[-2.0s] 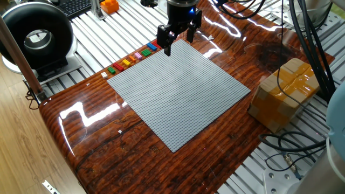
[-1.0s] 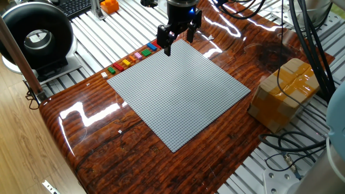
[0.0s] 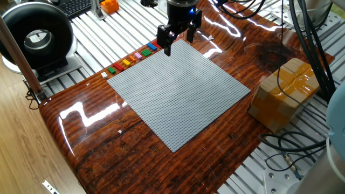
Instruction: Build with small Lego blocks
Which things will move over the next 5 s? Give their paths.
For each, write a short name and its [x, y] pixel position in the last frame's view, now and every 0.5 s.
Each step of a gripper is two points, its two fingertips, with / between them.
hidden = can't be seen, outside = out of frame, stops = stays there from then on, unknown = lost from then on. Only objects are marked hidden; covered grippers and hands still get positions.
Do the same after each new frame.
gripper: [169, 53]/[189, 42] [180, 51]/[181, 50] [184, 50]/[184, 50] [184, 49]/[185, 49] [178, 52]/[179, 52] [177, 54]/[178, 54] [178, 55]/[178, 55] [177, 55]/[177, 55] [171, 53]/[171, 52] [169, 54]/[171, 53] [166, 57]/[169, 56]

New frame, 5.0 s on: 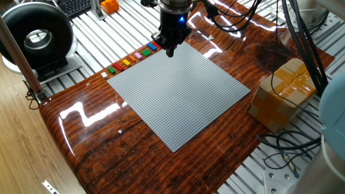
gripper: [166, 57]/[168, 56] [167, 57]/[167, 56] [168, 55]/[168, 55] [162, 51]/[163, 51] [163, 48]/[164, 48] [164, 41]/[164, 41] [160, 41]/[161, 41] [158, 40]/[158, 40] [157, 39]/[157, 39] [160, 33]/[160, 33] [160, 31]/[160, 31]

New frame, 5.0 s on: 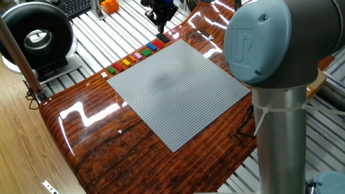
gripper: [161, 31]/[161, 31] [161, 32]/[162, 32] [171, 27]/[173, 26] [171, 21]/[174, 20] [166, 23]/[171, 22] [162, 27]/[169, 24] [160, 29]/[167, 26] [158, 32]/[165, 28] [157, 34]/[164, 30] [157, 36]/[163, 32] [156, 36]/[163, 33]

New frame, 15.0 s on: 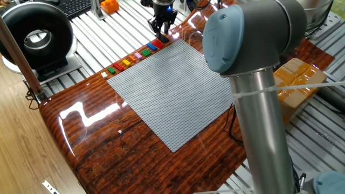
black Lego plate: [163, 38] [163, 38] [166, 41] [174, 48] [175, 49] stops
gripper: [162, 33]/[162, 33] [163, 35]/[163, 35] [167, 39]/[168, 38] [172, 44]/[172, 44] [174, 48]/[174, 48] [174, 50]/[174, 49] [175, 50]/[175, 49] [173, 51]/[175, 50] [173, 52]/[178, 50] stops

